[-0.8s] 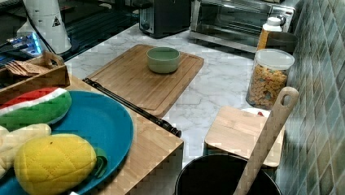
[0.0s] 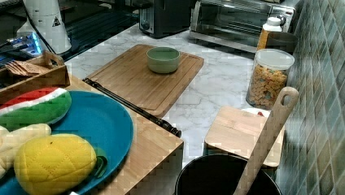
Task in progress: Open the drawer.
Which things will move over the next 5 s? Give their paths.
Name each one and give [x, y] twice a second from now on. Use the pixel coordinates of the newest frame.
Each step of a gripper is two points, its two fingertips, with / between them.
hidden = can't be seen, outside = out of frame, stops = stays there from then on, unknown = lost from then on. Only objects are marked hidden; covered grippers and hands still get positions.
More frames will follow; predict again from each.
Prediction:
black robot gripper: outside outside [160, 53]/[186, 48] [141, 66]/[170, 60] [121, 79]/[153, 72] [123, 84]/[154, 76] [124, 89]/[155, 80] [126, 94]/[156, 85] [128, 100]/[158, 91] [124, 104]/[155, 98] [116, 108]/[148, 105]

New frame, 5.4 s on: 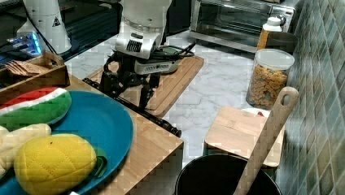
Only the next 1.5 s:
wooden drawer with black handle: [107, 125] [119, 118] [131, 110] [141, 105]
black robot gripper: [111, 112]/[141, 110] [122, 104]/[153, 103] [134, 96]/[164, 96] [143, 90]/[173, 90]

